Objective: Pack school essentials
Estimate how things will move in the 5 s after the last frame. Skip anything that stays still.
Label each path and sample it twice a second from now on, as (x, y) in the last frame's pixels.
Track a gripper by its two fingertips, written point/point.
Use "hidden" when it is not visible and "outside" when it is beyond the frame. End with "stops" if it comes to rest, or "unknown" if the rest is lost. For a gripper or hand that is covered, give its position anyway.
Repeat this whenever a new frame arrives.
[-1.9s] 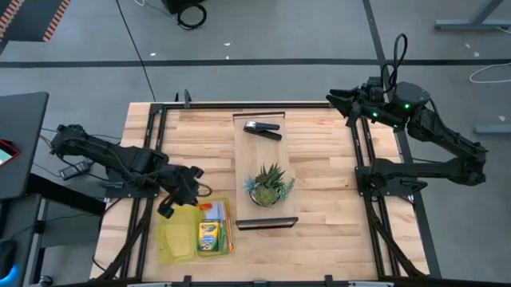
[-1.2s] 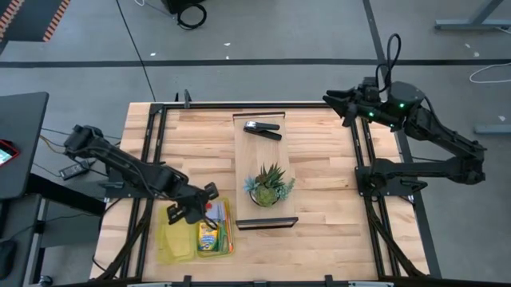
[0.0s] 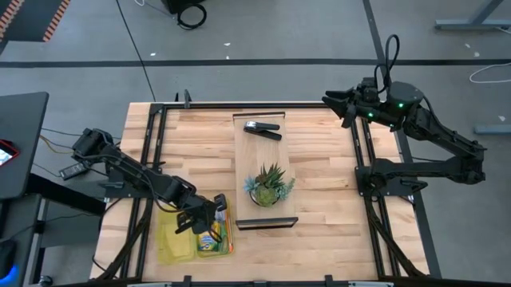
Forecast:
robot's left gripper: (215, 219)/(213, 220) (217, 219)/(215, 220) (225, 219)/(223, 220) (225, 220)/(223, 221) (228, 216)/(221, 220) (220, 191)/(216, 198) (218, 154)/(218, 159) (205, 142)/(205, 143) (200, 141)/(200, 142) (192, 139)/(192, 140) (193, 143)/(193, 143)
robot's right gripper: (322, 98)/(325, 93) (322, 98)/(324, 93) (321, 99)/(324, 94) (321, 99)/(324, 94) (322, 100)/(324, 94) (329, 105)/(331, 99) (329, 120)/(329, 117) (342, 120)/(342, 119) (335, 130)/(335, 129) (338, 132)/(338, 132) (332, 134)/(332, 134)

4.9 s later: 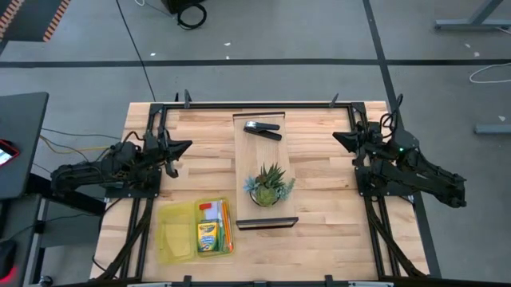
robot's left gripper: (192, 142)/(192, 142) (195, 150)/(195, 150) (198, 157)/(198, 157) stops
robot's right gripper: (333, 134)/(333, 134) (327, 138)/(327, 138) (324, 145)/(324, 145) (321, 149)/(321, 149) stops

